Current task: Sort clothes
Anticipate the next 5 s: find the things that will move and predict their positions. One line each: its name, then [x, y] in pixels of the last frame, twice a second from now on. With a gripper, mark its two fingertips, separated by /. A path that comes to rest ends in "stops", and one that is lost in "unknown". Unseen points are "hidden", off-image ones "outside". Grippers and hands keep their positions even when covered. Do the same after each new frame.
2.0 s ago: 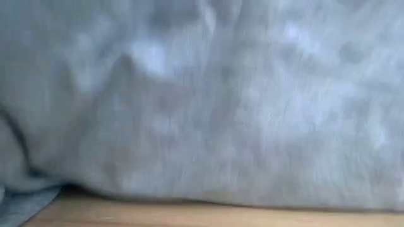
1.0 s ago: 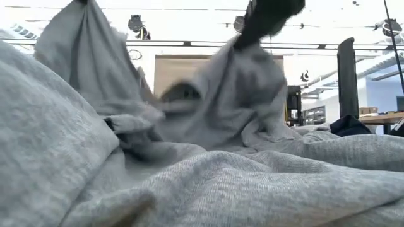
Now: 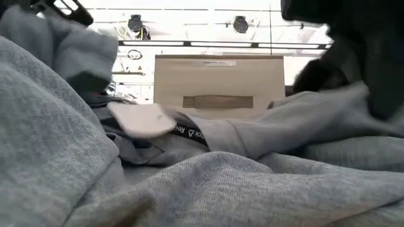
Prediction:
gray Reebok shirt: [183, 148] [183, 151] [183, 151] [211, 123] [224, 129] [227, 123] [205, 125] [207, 128] [225, 131] [247, 134] [284, 133]
left gripper: [35, 19]/[41, 21] [3, 47]/[22, 50] outside outside outside outside outside outside outside outside outside
right gripper: [376, 117]/[385, 120] [385, 126]/[401, 123] [376, 139]/[398, 139] [360, 113]/[372, 113] outside [319, 19]/[341, 22] [247, 9]/[259, 11] [243, 32]/[251, 33] [284, 77]/[292, 79] [318, 112]/[327, 113] [325, 104]/[338, 104]

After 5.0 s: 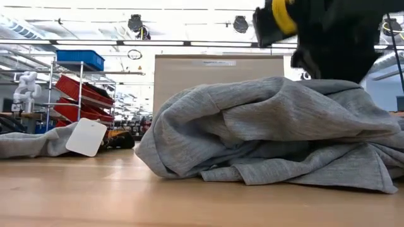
gray Reebok shirt: [284, 133] [251, 131] [212, 129] [170, 126] [170, 137] [276, 137] [297, 133] [268, 129] [268, 135] [275, 139] [282, 141]
right gripper: [325, 104]/[338, 104] [299, 78]/[308, 80] [254, 53]/[265, 55] [205, 28]/[218, 30] [234, 129]/[249, 129] [299, 129]/[310, 129] [303, 105]/[312, 106] [273, 78]/[282, 82] [273, 104]/[285, 115] [273, 122]/[289, 136] [278, 137]/[291, 148]

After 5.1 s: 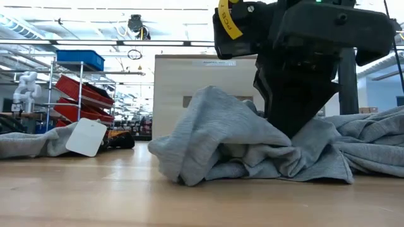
gray Reebok shirt: [284, 140] [285, 140] [284, 140] [279, 139] [277, 130] [263, 89] [214, 26] [204, 9] [207, 14] [214, 45] hidden
right gripper: [283, 139]/[290, 143] [284, 138]/[291, 142] [280, 138]/[287, 141] [272, 138]/[279, 142] [271, 116]/[278, 119] [272, 31]/[279, 33] outside outside outside [217, 40]/[222, 43] [210, 77]/[217, 79]

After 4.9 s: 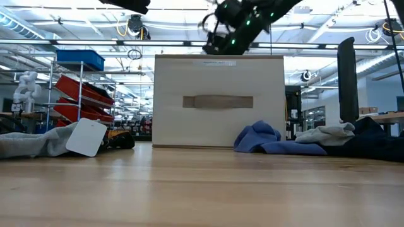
beige fabric bin: [219, 102] [222, 102] [225, 101] stops
left gripper: [146, 13]/[150, 3] [148, 18]/[151, 9] [149, 19]/[152, 10] [149, 21]/[153, 12] [149, 21]/[153, 12] [149, 21]/[153, 13] [152, 36]/[156, 28] [160, 45]/[164, 37] [171, 40]/[174, 27] [175, 34]/[176, 17] [174, 33]/[175, 15]
right gripper: [207, 74]/[212, 77] [221, 85]/[237, 88] [222, 69]/[235, 73] [224, 54]/[233, 58] [237, 16]/[242, 28] [252, 17]/[263, 9] [302, 57]/[311, 52] [355, 94]/[361, 96] [389, 116]/[393, 120] [400, 129]/[403, 132] outside

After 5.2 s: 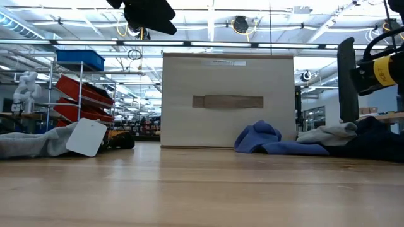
navy Puma underwear: [374, 143] [372, 136] [283, 105] [249, 96] [241, 102] [244, 100] [240, 90] [219, 23] [244, 6] [235, 25] [229, 44]
blue sock: [274, 141] [271, 141] hidden hidden hidden hidden [233, 141] stops
light gray sock: [328, 134] [324, 132] [323, 132] [345, 150] stops
left gripper: [174, 33]/[175, 15] [175, 33]/[175, 15] [154, 18]/[157, 12] [146, 13]/[149, 11] outside [129, 5]/[131, 1] [110, 13]/[110, 10] [104, 17]/[104, 13] stops
right gripper: outside [400, 98]/[403, 100] outside outside [252, 6]/[259, 8] outside outside outside outside outside outside

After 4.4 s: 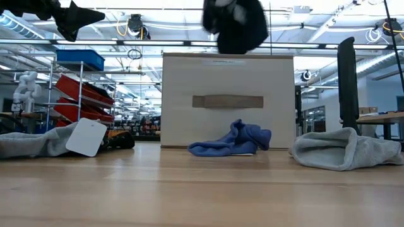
navy Puma underwear: [236, 21] [230, 40] [225, 55] hidden hidden hidden hidden hidden hidden hidden hidden
beige fabric bin: [228, 101] [228, 101] [228, 101] [228, 102] [228, 102] [228, 102] [228, 102] [230, 101] [234, 101] stops
right gripper: outside outside [219, 45]/[226, 47] [212, 66]/[223, 68] [207, 42]/[213, 48] [205, 60]/[211, 65] [205, 86]/[211, 89] [207, 91]/[213, 93] [214, 39]/[218, 39] [218, 8]/[222, 6] outside

